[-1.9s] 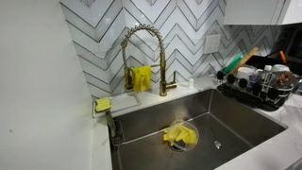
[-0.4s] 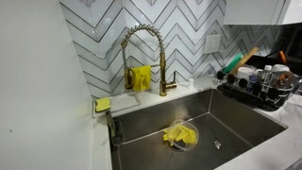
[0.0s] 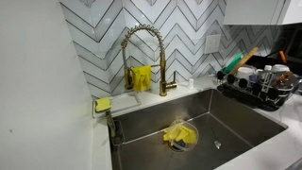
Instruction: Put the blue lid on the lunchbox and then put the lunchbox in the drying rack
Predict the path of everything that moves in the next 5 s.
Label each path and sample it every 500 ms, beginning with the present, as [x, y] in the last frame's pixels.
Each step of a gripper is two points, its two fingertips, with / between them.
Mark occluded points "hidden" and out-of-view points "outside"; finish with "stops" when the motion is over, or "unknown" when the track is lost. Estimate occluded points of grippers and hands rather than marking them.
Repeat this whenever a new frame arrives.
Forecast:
blue lid: hidden hidden hidden hidden [298, 49] [287, 54] [280, 57] [274, 58] [270, 59] [268, 60] [266, 62]
clear plastic lunchbox: hidden hidden hidden hidden [298, 58] [287, 61] [279, 63] [274, 64] [269, 65] [267, 66] [267, 67]
right gripper: outside outside outside outside outside outside outside [291, 55]/[290, 62] [286, 56]/[285, 63] [284, 57]/[283, 64] [284, 54]/[286, 65]

